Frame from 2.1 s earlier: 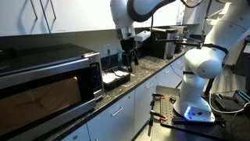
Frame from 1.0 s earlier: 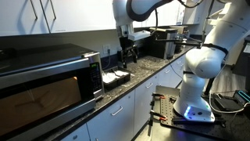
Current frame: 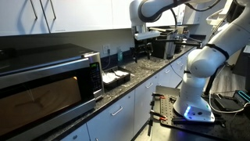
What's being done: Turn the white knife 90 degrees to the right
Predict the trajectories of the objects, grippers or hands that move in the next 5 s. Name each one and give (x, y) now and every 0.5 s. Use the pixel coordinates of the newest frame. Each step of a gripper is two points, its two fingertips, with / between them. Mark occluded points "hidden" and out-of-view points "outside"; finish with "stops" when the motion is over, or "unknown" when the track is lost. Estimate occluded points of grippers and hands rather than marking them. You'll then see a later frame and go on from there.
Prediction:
gripper: (148, 60)/(136, 62) (149, 59)/(137, 62) (151, 56)/(140, 58) (156, 54)/(146, 56) (156, 55)/(147, 57) (155, 56)/(145, 58) (152, 61)/(143, 63) (150, 63)/(142, 65) (148, 63)/(141, 66) (147, 64)/(141, 67) (143, 67)/(138, 70)

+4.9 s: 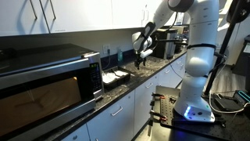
white plastic knife: (129, 73) (129, 73) (129, 73) (129, 73) (129, 73) (129, 73) (129, 73) (129, 72) (130, 69) (131, 65) (134, 63)
gripper: (144, 65)/(139, 69) (140, 69)/(134, 71) (137, 70)/(131, 73) (135, 72)/(132, 74) (133, 73)/(133, 73) (133, 73)/(131, 74) (133, 74)/(131, 75) (132, 74)/(131, 74) (133, 70)/(132, 71) (135, 66)/(134, 67) (137, 64)/(136, 64)

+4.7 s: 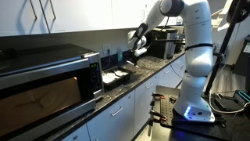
gripper: (136, 65)/(135, 65) (138, 63)/(137, 64) (139, 63)/(137, 63) (138, 63)/(137, 63) (137, 65)/(136, 65) (135, 66)/(134, 66) (135, 67)/(134, 67) (134, 67)/(133, 67) (134, 68)/(133, 67) stops

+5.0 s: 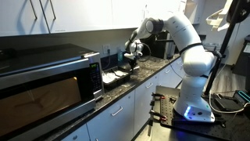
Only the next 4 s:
gripper: (133, 69)/(132, 69) (132, 69)/(132, 69) (132, 69)/(132, 69) (133, 70)/(130, 68) (133, 69)/(128, 66) (133, 68)/(127, 66) (134, 69)/(127, 67) (136, 69)/(128, 68) (139, 69)/(130, 68)

